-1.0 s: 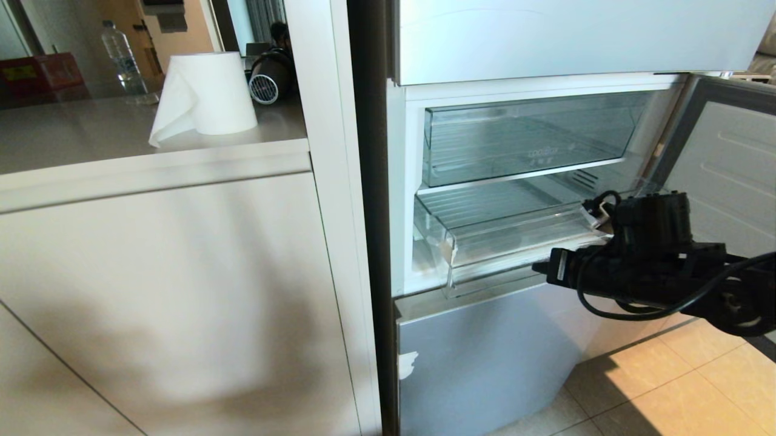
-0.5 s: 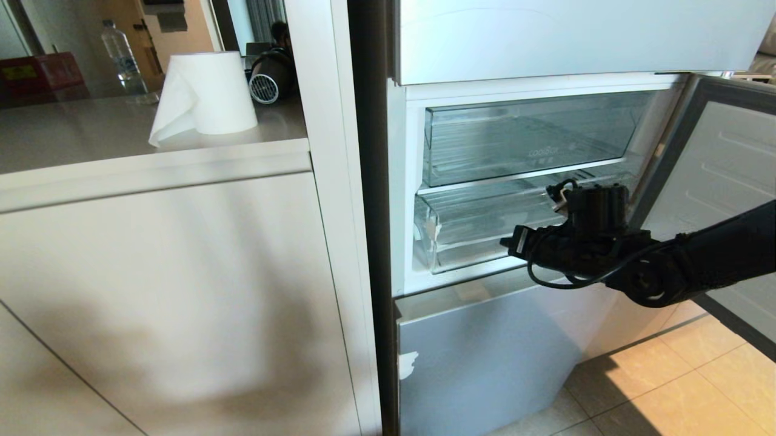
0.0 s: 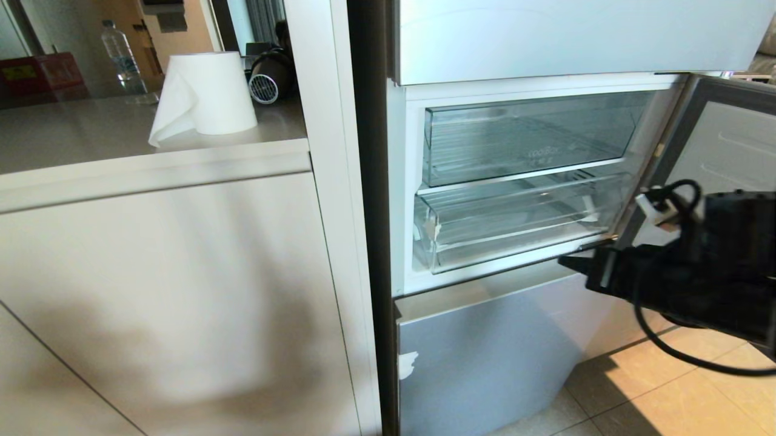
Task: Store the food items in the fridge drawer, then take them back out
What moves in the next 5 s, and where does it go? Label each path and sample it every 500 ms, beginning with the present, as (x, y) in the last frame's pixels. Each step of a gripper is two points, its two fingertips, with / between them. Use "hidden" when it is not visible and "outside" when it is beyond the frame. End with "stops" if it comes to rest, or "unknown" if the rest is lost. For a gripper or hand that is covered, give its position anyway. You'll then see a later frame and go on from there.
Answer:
clear plastic fridge drawer: (517, 218) (517, 218) (517, 218) (508, 219) (411, 212) (319, 222) (291, 225) stops
silver fridge door: (713, 205) (713, 205) (713, 205) (709, 207) (661, 200) (604, 189) (589, 188) (589, 188) (589, 188) (592, 193) (594, 200)
robot's right gripper: (561, 257)/(561, 257) (767, 393)/(769, 393) outside outside outside outside outside outside outside outside outside

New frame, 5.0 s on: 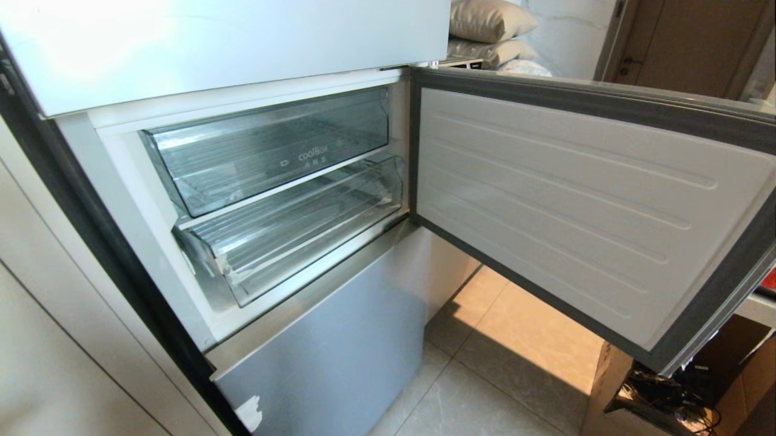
silver fridge door: (594, 200) (592, 231) (560, 248) (510, 248) (459, 248) (361, 241) (269, 208) (259, 202) stops
robot's right gripper: outside outside outside (586, 205)/(586, 206) (476, 196)/(477, 196) (408, 190)/(408, 191) (352, 174)/(353, 174) (369, 174)/(370, 174) (552, 198)/(553, 198) outside outside

